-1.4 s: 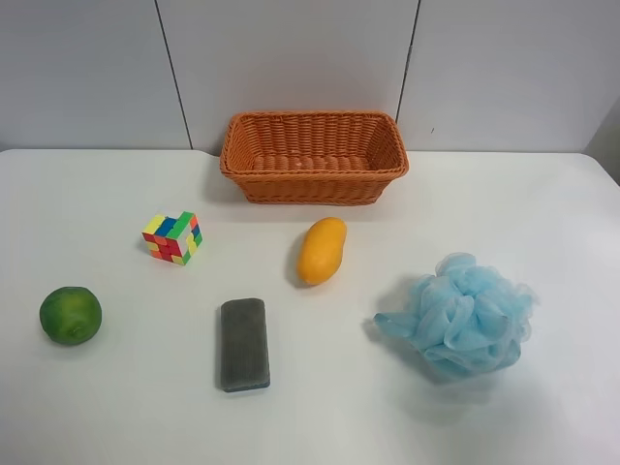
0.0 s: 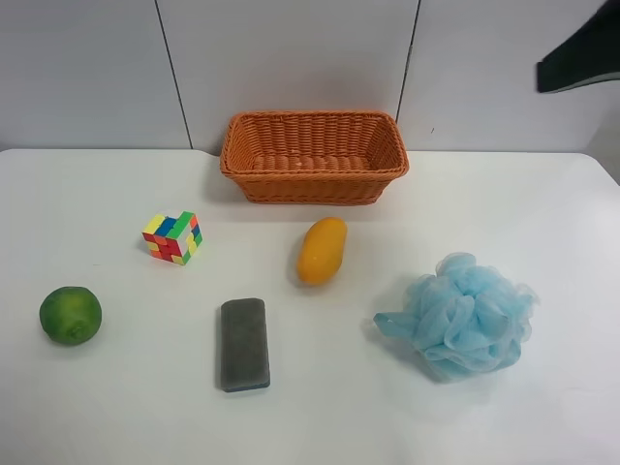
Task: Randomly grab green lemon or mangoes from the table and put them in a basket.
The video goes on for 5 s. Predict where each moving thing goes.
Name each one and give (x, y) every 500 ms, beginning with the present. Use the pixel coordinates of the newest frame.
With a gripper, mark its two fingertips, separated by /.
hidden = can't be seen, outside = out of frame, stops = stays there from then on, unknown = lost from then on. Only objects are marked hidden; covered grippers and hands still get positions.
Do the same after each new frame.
yellow mango: (322, 251) (322, 251) (322, 251) (322, 251) (322, 251) (323, 251) (331, 252) (337, 249) (340, 244) (343, 238) (346, 97)
black robot gripper: outside outside (339, 235)/(413, 249) (309, 235)/(378, 255) (298, 244)/(366, 262) (303, 245)/(370, 262) (308, 252)/(373, 267) (311, 253)/(372, 266) (313, 248)/(368, 258) (315, 242)/(364, 251) (316, 98)/(370, 107)

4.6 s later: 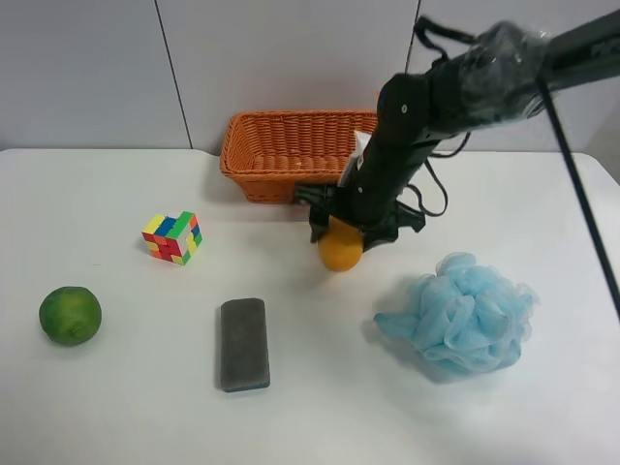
yellow mango: (343, 237) (347, 78) (357, 113) (354, 129) (352, 146) (345, 155) stops
black robot gripper: (315, 241)/(363, 250) (317, 78)/(371, 88) (333, 122)/(378, 123) (330, 144)/(375, 142) (324, 144)/(389, 141) (325, 144)/(393, 135) (354, 74)/(425, 51) outside outside outside outside

